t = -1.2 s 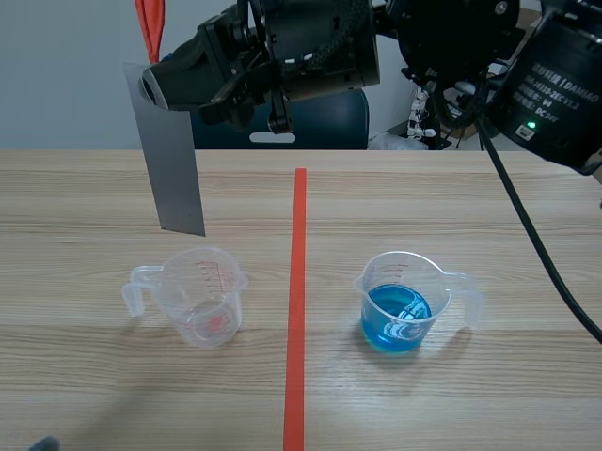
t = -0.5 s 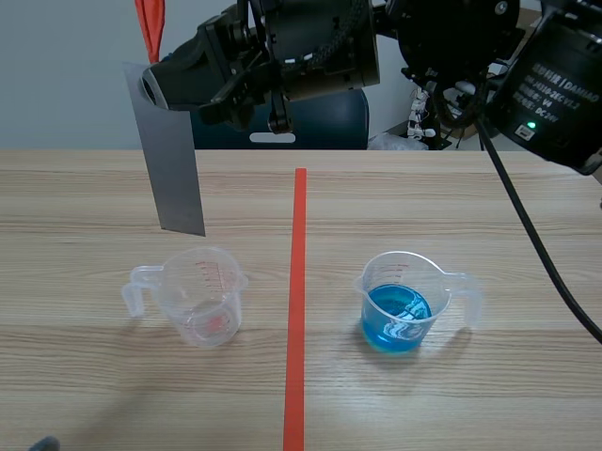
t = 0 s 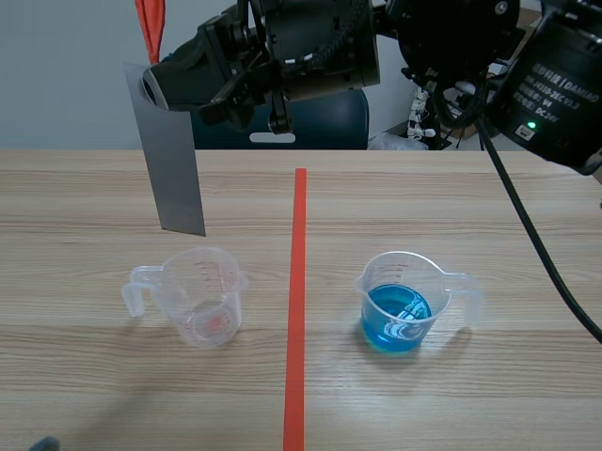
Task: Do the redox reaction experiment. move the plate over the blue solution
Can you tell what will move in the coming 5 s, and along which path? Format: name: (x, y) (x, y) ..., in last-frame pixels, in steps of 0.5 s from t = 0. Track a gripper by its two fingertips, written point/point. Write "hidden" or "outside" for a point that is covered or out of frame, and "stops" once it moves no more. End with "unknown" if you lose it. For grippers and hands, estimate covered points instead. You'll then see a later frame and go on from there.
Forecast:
grey metal plate: (168, 148) (201, 148) (286, 131) (385, 109) (436, 157) (444, 165) (450, 171) stops
left gripper: (54, 442)/(51, 441) (54, 442)/(51, 441) outside outside outside outside (109, 276)/(110, 264) (221, 285)/(221, 274) (293, 277)/(292, 267) (309, 258)/(307, 249) (316, 247)/(314, 238)
right gripper: (145, 87)/(151, 76) (180, 89)/(186, 77) (275, 72)/(281, 61) (385, 51)/(391, 40) (439, 102)/(443, 91) (450, 109)/(455, 97) (458, 115)/(464, 102) stops

